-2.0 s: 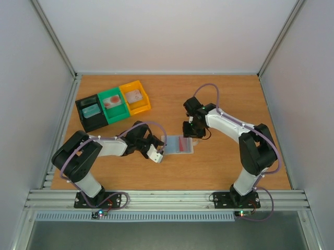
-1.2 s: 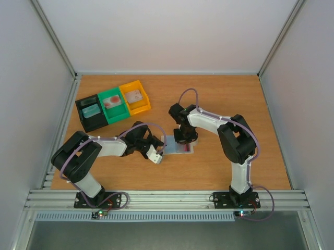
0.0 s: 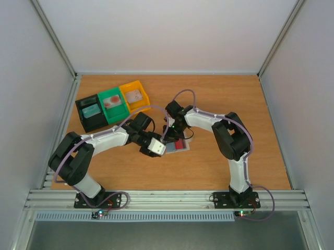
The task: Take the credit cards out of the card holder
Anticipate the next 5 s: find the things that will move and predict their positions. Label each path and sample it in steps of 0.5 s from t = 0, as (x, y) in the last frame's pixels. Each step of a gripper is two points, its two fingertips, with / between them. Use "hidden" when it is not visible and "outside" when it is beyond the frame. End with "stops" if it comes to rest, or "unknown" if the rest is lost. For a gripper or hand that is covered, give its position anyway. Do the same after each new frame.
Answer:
card holder with blue sleeves: (173, 144) (172, 142) (172, 142) (172, 141) (172, 141) (171, 141) (166, 140) (165, 140) (166, 141) (169, 142) (172, 144)
red and white credit card: (180, 142) (178, 142) (179, 141) (179, 141) (179, 141) (178, 141) (173, 141) (172, 141) (172, 142) (175, 144) (177, 145)
robot's left gripper: (167, 146)/(162, 157) (168, 149)/(162, 158) (167, 147)/(162, 154) (167, 147)/(163, 153) (167, 147)/(163, 153) (163, 146)/(159, 151) (152, 150)/(148, 158) (148, 132)/(161, 141) (151, 135)/(163, 137) (160, 138)/(164, 138) (165, 138)/(165, 138)
robot's right gripper: (164, 142)/(165, 142) (163, 140)/(164, 140) (163, 139)/(164, 139) (175, 131)/(180, 129) (180, 140)/(193, 136) (182, 139)/(186, 138) (182, 140)/(182, 140) (181, 140)/(181, 140) (180, 140)/(180, 140) (180, 141)/(180, 141) (181, 141)/(187, 139)

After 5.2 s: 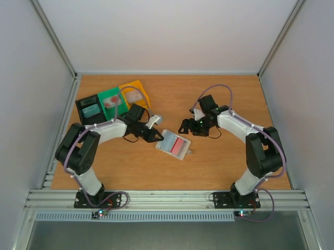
card holder with blue sleeves: (173, 144) (173, 144) (171, 142) (169, 137) (167, 135) (165, 138) stops
red and white credit card: (178, 146) (178, 146) (176, 144) (173, 140) (170, 138) (167, 141) stops
robot's left gripper: (164, 139)/(164, 139) (164, 138)/(164, 138) (163, 137)/(163, 137) (155, 114)/(161, 123) (165, 135)/(165, 141) (162, 139)/(162, 145) (161, 144)/(161, 144) (161, 140)/(161, 140) (160, 139)/(160, 141) (159, 138)/(159, 142) (161, 139)/(161, 141)
robot's right gripper: (180, 135)/(192, 131) (177, 140)/(184, 137) (180, 142)/(180, 142) (187, 129)/(187, 129) (171, 137)/(172, 137) (168, 142)/(168, 142) (167, 141)/(167, 138) (170, 143)/(171, 136) (169, 141)/(169, 140) stops

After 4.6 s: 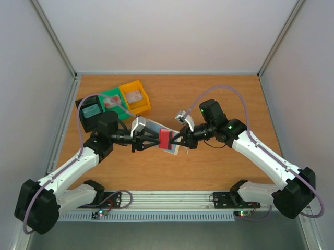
card holder with blue sleeves: (162, 136) (163, 137) (164, 136) (166, 136) (170, 134) (171, 135) (172, 135) (172, 135) stops
red and white credit card: (166, 140) (165, 140) (165, 139) (162, 138) (153, 132) (153, 123) (145, 107) (127, 94) (113, 101) stops
robot's left gripper: (159, 137)/(159, 143) (161, 140)/(161, 140) (160, 139)/(160, 139) (157, 139)/(157, 139) (148, 133)/(148, 133) (143, 108)/(143, 108) (149, 122)/(149, 122) (116, 102)/(116, 102) (107, 94)/(107, 94) (113, 93)/(113, 93) (111, 95)/(111, 95)
robot's right gripper: (171, 142)/(171, 141) (171, 143)/(171, 142) (172, 142)/(172, 139) (175, 141)/(175, 140) (178, 138)/(178, 137) (177, 138)/(177, 138) (176, 137)/(177, 137) (176, 138)/(176, 137) (176, 137)/(176, 136) stops

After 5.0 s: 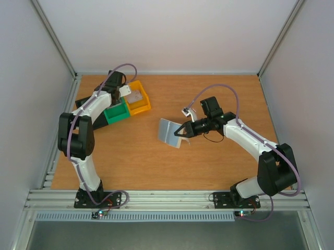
card holder with blue sleeves: (171, 133) (171, 133) (171, 132) (172, 133) (173, 135) (166, 135) (167, 127) (167, 124) (167, 121) (169, 118) (164, 117)
robot's left gripper: (112, 95)/(112, 95) (114, 98)/(114, 98) (112, 95)/(113, 99) (111, 93)/(115, 103) (111, 87)/(120, 104) (139, 94)/(140, 110) (147, 94)/(142, 110) (148, 111)/(144, 122) (159, 120)/(155, 130) (162, 124)/(162, 124) (158, 125)/(158, 125)
robot's right gripper: (175, 134)/(175, 134) (175, 134)/(175, 134) (175, 134)/(175, 134) (176, 134)/(176, 134) (177, 136)/(177, 136) (178, 142)/(177, 141) (178, 131)/(178, 130) (177, 126)/(177, 125) (177, 128)/(177, 128) (178, 132)/(178, 121) (184, 130)/(184, 118)

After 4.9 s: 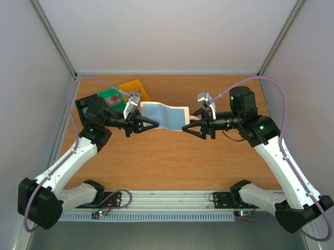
card holder with blue sleeves: (164, 117) (164, 118) (164, 118) (163, 116) (165, 120) (165, 123) (168, 124) (169, 125) (165, 138) (159, 148) (160, 148)
robot's left gripper: (158, 125)/(158, 125) (158, 126)/(158, 127) (159, 125)/(159, 125) (159, 122)/(159, 122) (156, 123)/(156, 123) (152, 123)/(153, 123) (155, 135)/(157, 144) (155, 128)/(157, 137) (130, 118)/(142, 128) (115, 121)/(132, 127) (82, 122)/(103, 118)
robot's right gripper: (184, 131)/(184, 119) (185, 122)/(187, 113) (169, 133)/(170, 118) (168, 123)/(173, 108) (169, 119)/(169, 118) (165, 133)/(170, 116) (173, 124)/(173, 124) (172, 124)/(172, 124) (167, 146)/(167, 145) (168, 141)/(174, 135) (210, 108)/(228, 99)

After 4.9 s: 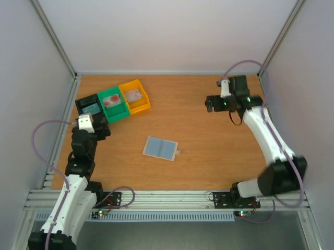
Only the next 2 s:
robot's left gripper: (86, 121)/(107, 118) (89, 129)/(109, 127) (93, 123)/(111, 122) (106, 117)/(123, 120) (100, 111)/(118, 112)
robot's right gripper: (206, 107)/(223, 98) (229, 124)/(249, 124) (227, 122)/(246, 122) (223, 117)/(242, 114) (222, 116)/(240, 113)

